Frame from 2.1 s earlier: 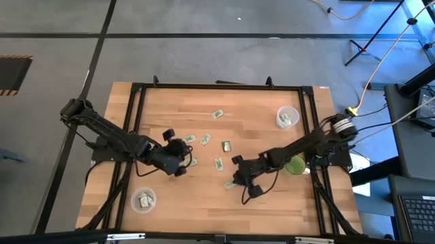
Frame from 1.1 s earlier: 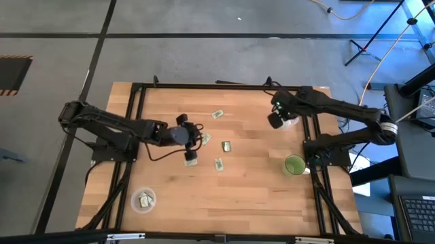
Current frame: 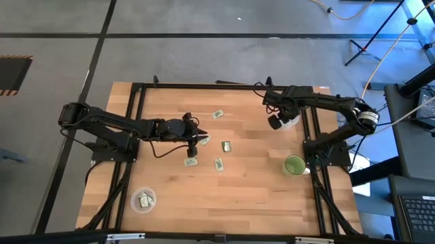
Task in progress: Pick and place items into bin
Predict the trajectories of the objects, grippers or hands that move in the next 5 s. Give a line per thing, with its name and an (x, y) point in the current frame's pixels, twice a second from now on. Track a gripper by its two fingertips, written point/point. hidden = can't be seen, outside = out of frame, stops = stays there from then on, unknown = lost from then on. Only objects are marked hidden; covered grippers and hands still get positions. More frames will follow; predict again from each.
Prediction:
robot's right gripper: (287, 119)/(290, 117) (290, 117)/(295, 114) (254, 122)/(256, 118) (230, 136)/(231, 133) (227, 142)/(228, 140) stops

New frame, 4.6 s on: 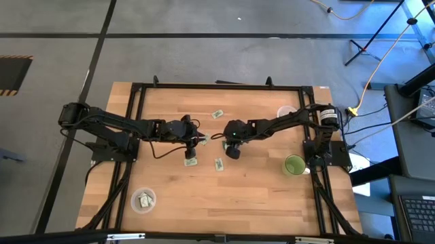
dark-edged green packet: (226, 146) (226, 143) (224, 148) (222, 150) (222, 150) (220, 150) (211, 150) (191, 170) (173, 186) (162, 192) (150, 198)
robot's left gripper: (205, 136)/(205, 139) (205, 137)/(205, 139) (217, 144)/(216, 148) (221, 147)/(220, 151) (220, 147)/(220, 149) (220, 149)/(220, 149) (214, 149)/(214, 149) (190, 167)/(190, 167) (157, 190)/(157, 190) (142, 200)/(142, 200) (142, 204)/(143, 204)
robot's right gripper: (227, 144)/(228, 142) (227, 141)/(227, 141) (220, 145)/(220, 145) (220, 148)/(220, 148) (220, 148)/(220, 148) (220, 149)/(220, 147) (225, 144)/(226, 136) (229, 144)/(229, 137) (229, 139)/(229, 131) stops

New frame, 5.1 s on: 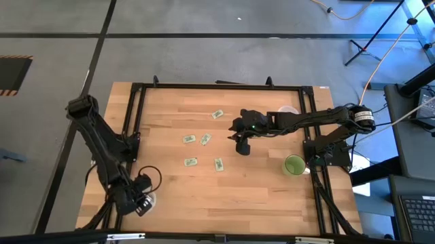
light green packet: (219, 164) (219, 164) (219, 164) (219, 164) (219, 164) (219, 164) (219, 163) (219, 162) (220, 160) (219, 158) (212, 156)
robot's left gripper: (143, 203)/(143, 204) (143, 202)/(143, 203) (137, 201)/(139, 204) (166, 171)/(166, 174) (174, 147)/(176, 150) (176, 144)/(177, 147) (176, 144)/(177, 147) (176, 144)/(177, 147) (176, 144)/(177, 147) (178, 144)/(179, 148) (205, 152)/(204, 156)
robot's right gripper: (228, 138)/(229, 130) (228, 138)/(229, 130) (228, 138)/(229, 130) (228, 146)/(227, 138) (221, 163)/(219, 156) (218, 166)/(217, 162) (217, 161)/(216, 157) (219, 159)/(218, 156) (218, 158)/(218, 158) (218, 154)/(218, 154) (210, 153)/(210, 153)

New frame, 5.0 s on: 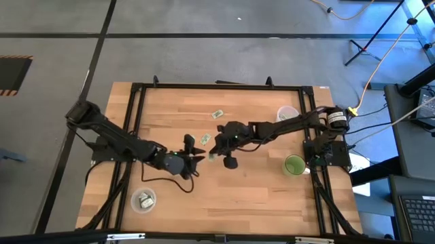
light green packet: (212, 156) (211, 155) (211, 155) (210, 153) (211, 149) (213, 148) (216, 146) (231, 138) (239, 134) hidden hidden
robot's left gripper: (205, 152)/(204, 156) (207, 151)/(206, 155) (210, 156)/(209, 158) (210, 157)/(210, 157) (211, 150)/(211, 150) (213, 148)/(213, 149) (213, 147)/(213, 147) (210, 143)/(210, 147) (201, 137)/(202, 143) stops
robot's right gripper: (210, 153)/(210, 153) (208, 152)/(208, 152) (208, 152)/(208, 152) (209, 151)/(209, 148) (216, 154)/(213, 145) (215, 151)/(214, 144) (215, 147)/(215, 147) (218, 146)/(218, 146) (266, 111)/(266, 111) (288, 109)/(288, 109) (287, 116)/(287, 116)

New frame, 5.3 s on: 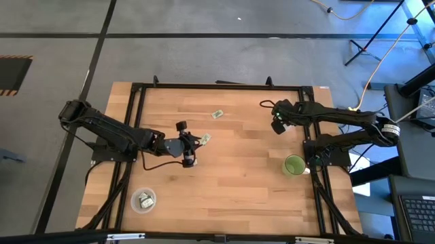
light green packet: hidden hidden hidden hidden hidden (194, 142) (198, 143) (204, 144) (211, 146) (214, 145) (215, 143)
robot's left gripper: (201, 139)/(202, 144) (193, 139)/(194, 143) (186, 137)/(187, 142) (184, 138)/(185, 143) (187, 141)/(187, 143) (187, 143)/(187, 143) (189, 143)/(189, 143) (204, 148)/(204, 148) (210, 148)/(210, 148) (210, 150)/(210, 150) (211, 152)/(210, 154)
robot's right gripper: (286, 117)/(287, 116) (280, 111)/(284, 108) (263, 109)/(267, 105) (263, 110)/(266, 106) (263, 110)/(267, 106) (263, 110)/(266, 107) (258, 114)/(261, 109) (236, 143)/(235, 138) (222, 151)/(221, 145) (217, 151)/(215, 146) (217, 147)/(217, 146)

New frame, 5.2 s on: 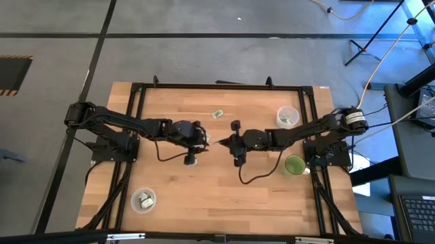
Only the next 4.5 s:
light green packet: (215, 142) hidden hidden hidden hidden hidden hidden hidden hidden (285, 119)
light green packet: (191, 162) (191, 162) (191, 162) (191, 162) (191, 162) (191, 162) (191, 162) (191, 162) (191, 164) (199, 166)
robot's left gripper: (209, 146)/(209, 151) (203, 136)/(204, 140) (204, 136)/(204, 141) (204, 136)/(204, 141) (204, 136)/(204, 141) (203, 150)/(202, 155) (190, 159)/(189, 163) (186, 161)/(186, 166) (185, 164)/(185, 165) (191, 165)/(191, 165)
robot's right gripper: (219, 143)/(219, 142) (261, 120)/(261, 119) (287, 112)/(287, 111) (288, 117)/(288, 116) (287, 119)/(289, 117) (283, 115)/(288, 111) (265, 117)/(269, 113) (261, 118)/(266, 113) (257, 118)/(261, 113) (241, 136)/(241, 129)

